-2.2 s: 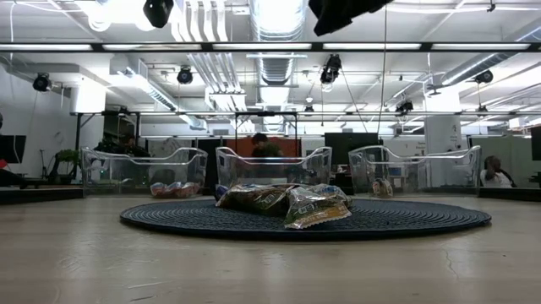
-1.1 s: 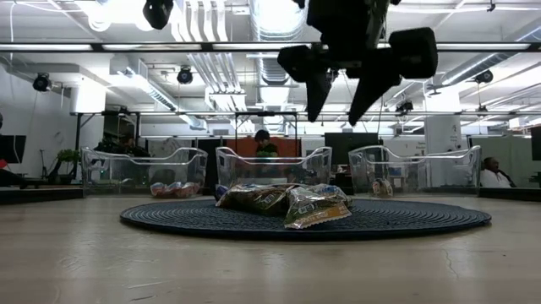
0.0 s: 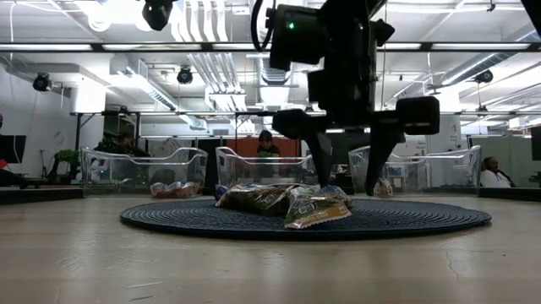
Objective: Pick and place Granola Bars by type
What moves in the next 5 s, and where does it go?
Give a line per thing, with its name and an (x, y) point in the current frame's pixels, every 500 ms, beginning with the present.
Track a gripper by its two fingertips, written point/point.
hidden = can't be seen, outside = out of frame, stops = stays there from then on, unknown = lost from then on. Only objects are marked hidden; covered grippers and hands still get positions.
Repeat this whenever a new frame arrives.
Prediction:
tan wrapped granola bar: (332, 197) (337, 196) (342, 196) (336, 179) (318, 117) (314, 54) (329, 57) (345, 89) (364, 101) (380, 118) (395, 136)
robot's right gripper: (366, 194)/(327, 191) (366, 208)/(331, 205) (356, 207)/(340, 206) (352, 203)/(344, 203) (321, 121)/(315, 121) (322, 58)/(318, 60) (334, 63)/(332, 64) (348, 94)/(346, 95) (366, 107)/(365, 107) (384, 113)/(384, 114) (405, 134)/(404, 135)

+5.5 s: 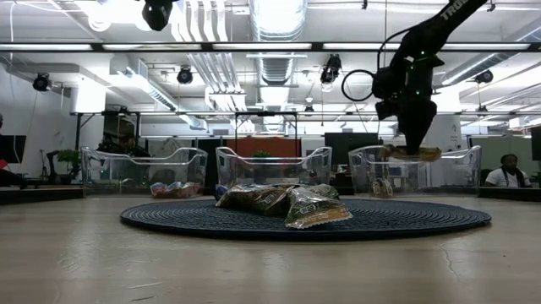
tan wrapped granola bar: (411, 153) (415, 157) (419, 182) (421, 190) stops
robot's left gripper: outside outside outside outside outside outside outside outside outside (211, 15)/outside (223, 17)/outside
robot's right gripper: (411, 157)/(410, 158) (416, 163)/(416, 164) (417, 163)/(416, 164) (418, 162)/(418, 163) (402, 146)/(402, 146) (365, 93)/(365, 93) (344, 59)/(344, 59) (332, 30)/(332, 30) (333, 24)/(333, 24) stops

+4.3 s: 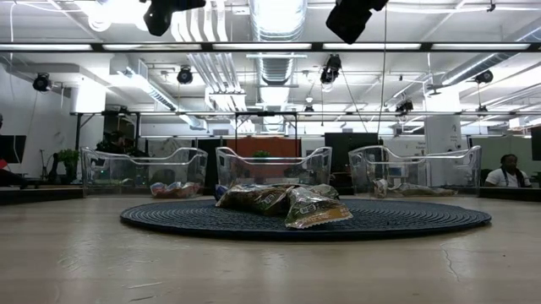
robot's left gripper: (205, 3)/outside (220, 18)/outside (234, 15)/outside (243, 29)/(225, 7) (247, 33)/(228, 13) (240, 46)/(220, 28) (261, 65)/(240, 53) (264, 109)/(236, 104) (253, 157)/(223, 155) (242, 175)/(210, 174) (242, 182)/(210, 182)
robot's right gripper: (332, 24)/(332, 24) (332, 24)/(332, 24) (333, 25)/(333, 25) (334, 25)/(334, 25) (334, 24)/(334, 24) outside outside outside outside outside outside

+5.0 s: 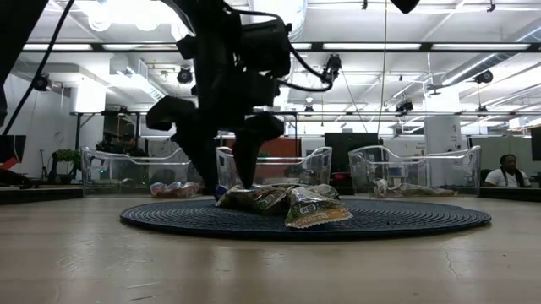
green and tan granola bar: (260, 199) (259, 200) (259, 200) (258, 200) (258, 199) (263, 196) (266, 193) (267, 189) (269, 186) (269, 185) (279, 171)
blue and orange Clif bar: (316, 207) (304, 206) (304, 206) (305, 206) (305, 206) (301, 205) stops
robot's left gripper: (242, 182)/(210, 182) (242, 191)/(211, 193) (240, 197)/(209, 200) (232, 202)/(204, 205) (227, 202)/(210, 204) (225, 196)/(216, 197) (227, 191)/(218, 191) (229, 181)/(221, 181) (232, 178)/(224, 178) (231, 178)/(225, 178) (240, 167)/(235, 167)

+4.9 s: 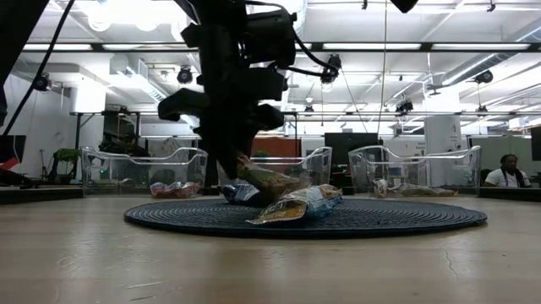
green and tan granola bar: (272, 181) (308, 131) (330, 84) (340, 68) (349, 50) (349, 50) (344, 16) (341, 13) (330, 34) (332, 31) (336, 7)
robot's left gripper: (237, 172)/(231, 172) (271, 131)/(268, 131) (296, 93)/(294, 93) (307, 79)/(306, 79) (320, 64)/(321, 63) (319, 64)/(320, 63) (322, 25)/(323, 23) (315, 32)/(316, 30) (301, 47)/(301, 45) (307, 46)/(307, 43) (321, 22)/(321, 19)

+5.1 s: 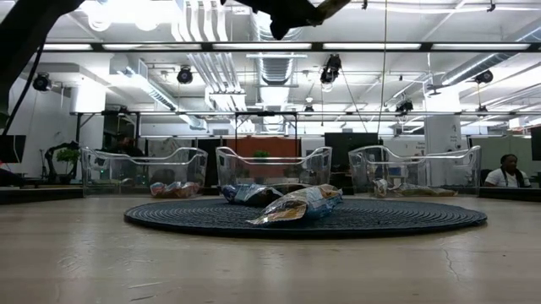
green and tan granola bar: (336, 3) hidden hidden hidden hidden hidden hidden (339, 6) (377, 39) (396, 73) (407, 106)
robot's left gripper: (319, 19)/(320, 17) outside outside outside outside outside outside (297, 48)/(299, 35) (297, 76)/(300, 64) (290, 70)/(293, 58) (251, 65)/(254, 51)
robot's right gripper: outside outside outside outside outside outside outside outside (375, 25)/(378, 26) (389, 61)/(392, 61) (397, 96)/(400, 95)

